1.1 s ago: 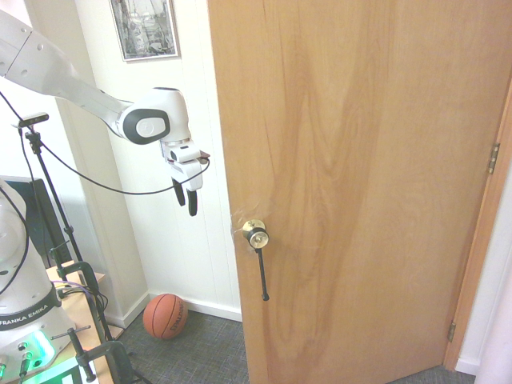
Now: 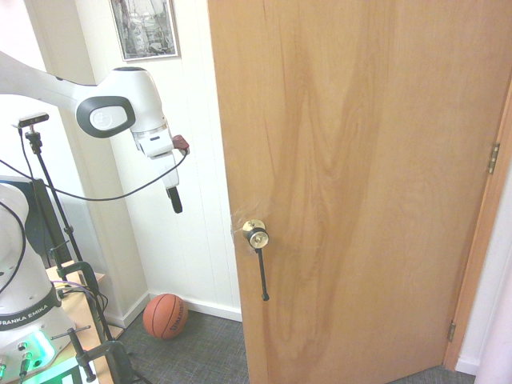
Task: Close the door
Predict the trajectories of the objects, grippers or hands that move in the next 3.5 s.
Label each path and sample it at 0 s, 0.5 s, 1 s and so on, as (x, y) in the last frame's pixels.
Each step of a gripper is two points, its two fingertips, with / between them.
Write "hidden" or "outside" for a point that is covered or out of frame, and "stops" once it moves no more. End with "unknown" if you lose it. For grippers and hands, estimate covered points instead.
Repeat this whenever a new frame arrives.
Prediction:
wooden door: (356, 182) (356, 182) (356, 182) (356, 182) (354, 181) (361, 170) stops
gripper: (180, 211)/(174, 198) (190, 218)/(191, 200) (214, 231)/(218, 209) (263, 215)/(260, 194) (259, 194)/(251, 177) (252, 164)/(244, 154) (236, 131)/(227, 123) (254, 127)/(243, 121)

